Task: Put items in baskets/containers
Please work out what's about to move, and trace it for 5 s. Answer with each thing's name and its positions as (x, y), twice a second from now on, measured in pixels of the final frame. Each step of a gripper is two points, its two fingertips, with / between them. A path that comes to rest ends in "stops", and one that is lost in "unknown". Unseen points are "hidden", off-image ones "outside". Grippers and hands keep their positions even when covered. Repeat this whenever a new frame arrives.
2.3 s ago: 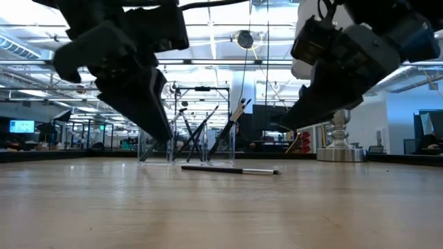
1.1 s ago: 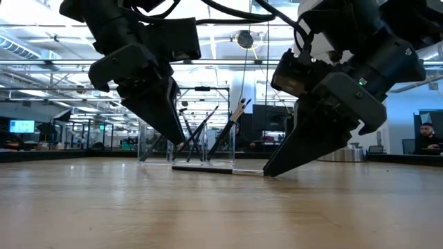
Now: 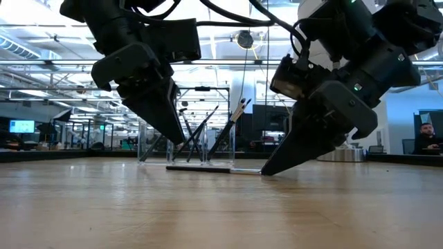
black makeup brush with silver ferrule: (219, 171) (221, 160) (226, 129) (222, 102) (219, 75) (215, 79) (212, 95) (210, 109) (210, 103) (224, 77) (226, 106)
robot's left gripper: (185, 141)/(183, 142) (181, 141)/(179, 142) (156, 143)/(152, 143) (80, 156)/(69, 159) (37, 158)/(19, 160) (36, 155)/(18, 157) (38, 152)/(18, 156) (38, 152)/(19, 155) (39, 152)/(20, 155) (40, 152)/(22, 155) (44, 150)/(26, 153)
robot's right gripper: (267, 189)/(267, 188) (272, 187)/(272, 187) (267, 112)/(267, 112) (267, 59)/(267, 59) (254, 39)/(254, 39) (237, 66)/(236, 66) (230, 70)/(230, 70) (229, 85)/(229, 85) (227, 75)/(227, 75) (224, 44)/(224, 44) (221, 30)/(221, 30)

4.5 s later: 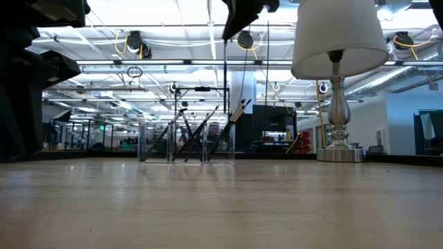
black makeup brush with silver ferrule: (225, 75) (226, 108) (227, 129) stops
robot's left gripper: (41, 151)/(23, 154) (44, 150)/(26, 153) (80, 135)/(69, 138) (98, 128)/(89, 132) (184, 69)/(183, 69) outside (118, 8)/(118, 7) (100, 35)/(100, 35) (96, 53)/(96, 53) (114, 85)/(114, 85) (108, 66)/(108, 66)
robot's right gripper: (224, 42)/(224, 42) (221, 30)/(221, 30) (232, 23)/(232, 23) outside outside (339, 22)/(339, 22) (335, 34)/(335, 34) (335, 40)/(335, 40) (329, 54)/(329, 54) (312, 69)/(312, 69) (327, 63)/(327, 63)

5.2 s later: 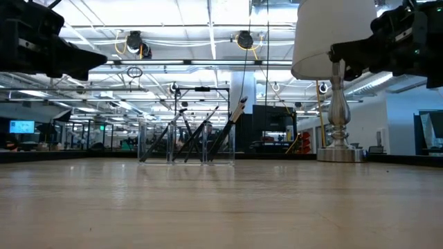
robot's right gripper: (334, 62)/(334, 62) (345, 58)/(345, 58) (346, 63)/(346, 63) (354, 54)/(354, 54) (354, 62)/(354, 62) stops

